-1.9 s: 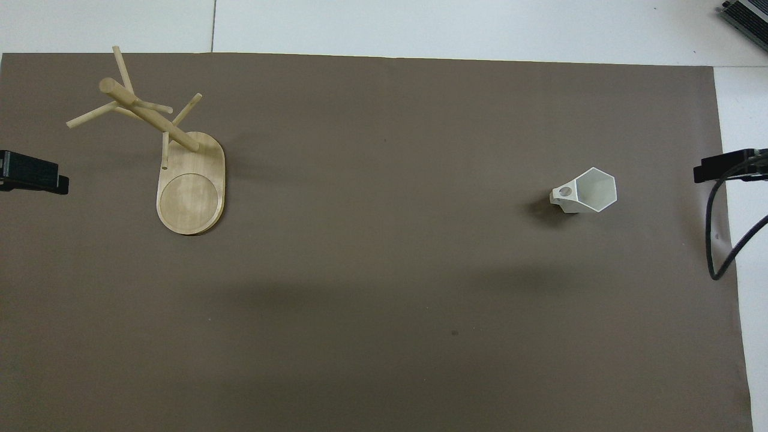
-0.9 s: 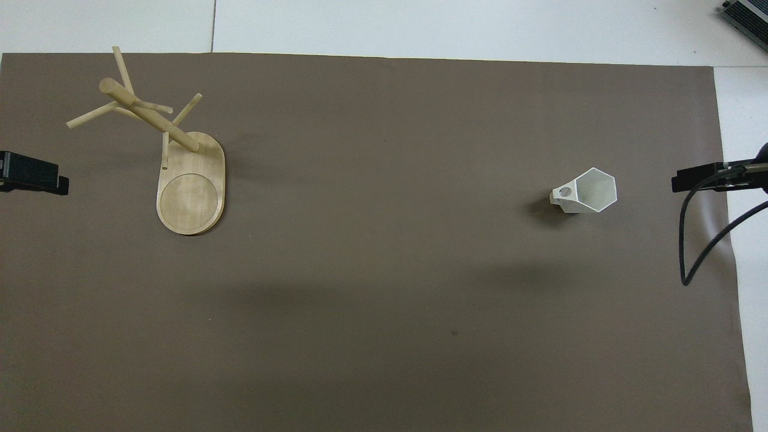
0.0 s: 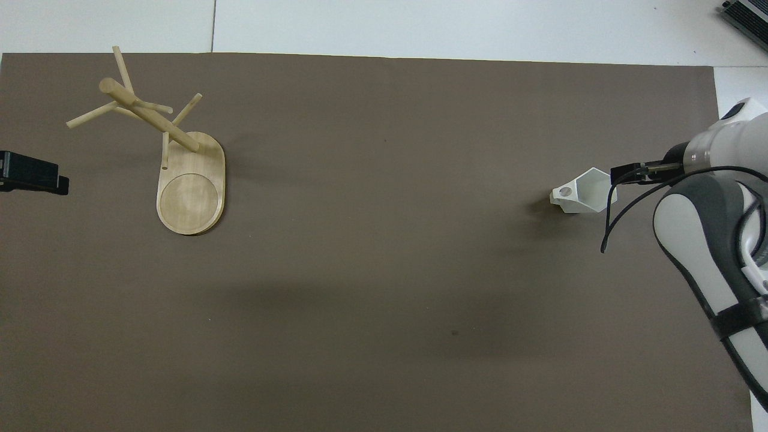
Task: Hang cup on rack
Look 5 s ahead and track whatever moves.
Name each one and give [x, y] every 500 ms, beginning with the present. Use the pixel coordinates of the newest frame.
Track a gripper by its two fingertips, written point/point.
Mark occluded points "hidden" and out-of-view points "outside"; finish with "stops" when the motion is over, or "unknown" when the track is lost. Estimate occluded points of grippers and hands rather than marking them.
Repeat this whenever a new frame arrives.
white faceted cup: [586, 191] [586, 191] [586, 191] [586, 190] [587, 187] [588, 193] [601, 192] [611, 176] [563, 165] [475, 163] [417, 170]
robot's right gripper: [664, 175]/[615, 177] [645, 175]/[599, 178] [635, 180]/[591, 182] [617, 182]/[600, 183] [609, 181]/[607, 181] [609, 187]/[607, 187] [625, 186]/[622, 186] [640, 167]/[638, 167] [589, 156]/[587, 156] [506, 158]/[504, 158] [447, 168]/[444, 167]

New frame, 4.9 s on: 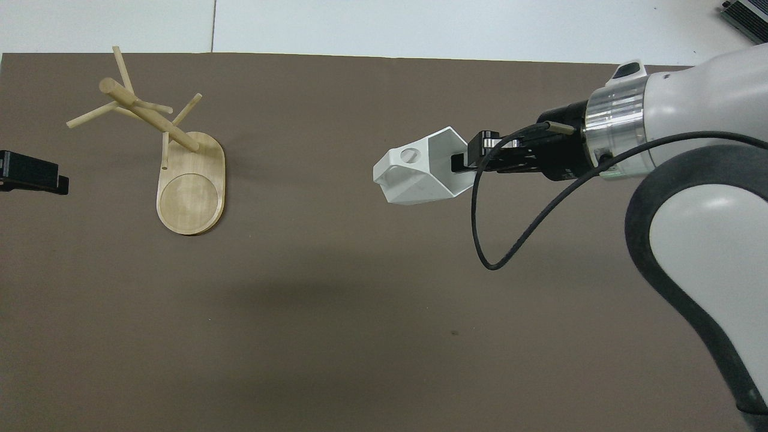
white faceted cup: [424, 168] [366, 185] [340, 196] [310, 198] [294, 198] [281, 195] [272, 189] stops
robot's left gripper: [57, 184]/outside [60, 186]/outside [108, 182]/[40, 173] [169, 210]/[122, 177] [202, 247]/[174, 195] [220, 260]/[204, 202] [238, 252]/[224, 195] [249, 247]/[235, 189] [263, 225]/[242, 169] [270, 226]/[248, 170] [271, 223]/[252, 175]
robot's right gripper: [454, 165]/[451, 165] [399, 181]/[397, 181] [373, 193]/[371, 193] [350, 197]/[348, 196] [328, 198]/[325, 197] [321, 197]/[319, 196] [311, 193]/[309, 191] stops

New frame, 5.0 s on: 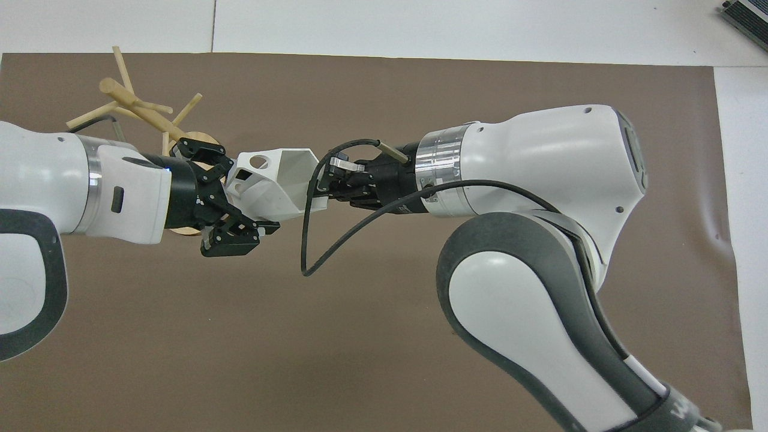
white faceted cup: [276, 185] [276, 184] [275, 180] [275, 179] [276, 178] [270, 176] [247, 168] [218, 152] [193, 138] [201, 132] [202, 127]
robot's left gripper: [271, 223]/[252, 176] [271, 223]/[252, 176] [271, 221]/[252, 178] [269, 221]/[251, 178] [266, 219]/[247, 177] [256, 217]/[233, 178] [237, 209]/[205, 179] [218, 194]/[178, 176] [198, 175]/[155, 163] [211, 166]/[170, 156] [213, 159]/[172, 151]
robot's right gripper: [314, 190]/[312, 189] [315, 190]/[312, 188] [325, 197]/[296, 182] [339, 199]/[290, 173] [345, 177]/[297, 150] [357, 166]/[309, 143] [414, 142]/[361, 135] [506, 100]/[454, 106] [578, 96]/[528, 109] [595, 104]/[545, 116] [647, 108]/[596, 119]

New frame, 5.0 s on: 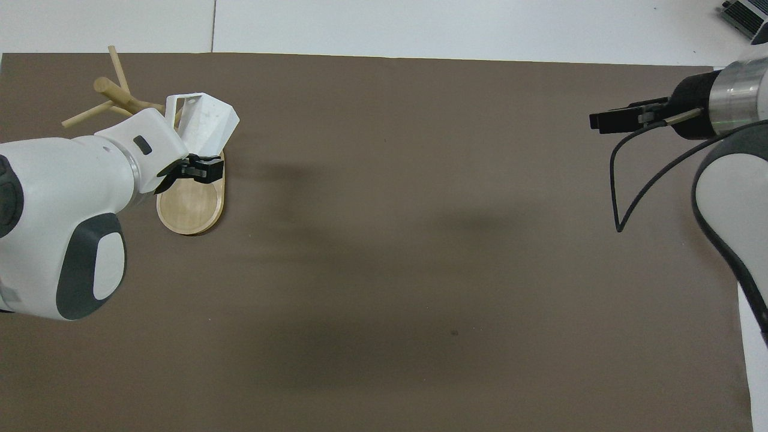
white faceted cup: [202, 127] [198, 125] [193, 126] [186, 124] [177, 119] [170, 118] [170, 113] [171, 117] stops
robot's left gripper: [213, 159]/[172, 151] [210, 158]/[168, 150] [206, 159]/[164, 154] [200, 156]/[158, 151] [191, 152]/[149, 148] [185, 151]/[144, 148] [175, 158]/[118, 156] [129, 197]/[65, 191] [78, 188]/[7, 180] [63, 205]/outside [65, 204]/outside
robot's right gripper: [650, 108]/[598, 119] [720, 136]/[661, 149] [725, 158]/[665, 166] [738, 165]/[676, 172] [738, 173]/[676, 176] [739, 173]/[677, 176] [740, 173]/[677, 176] [748, 174]/[685, 176] [765, 177]/[701, 176] stops

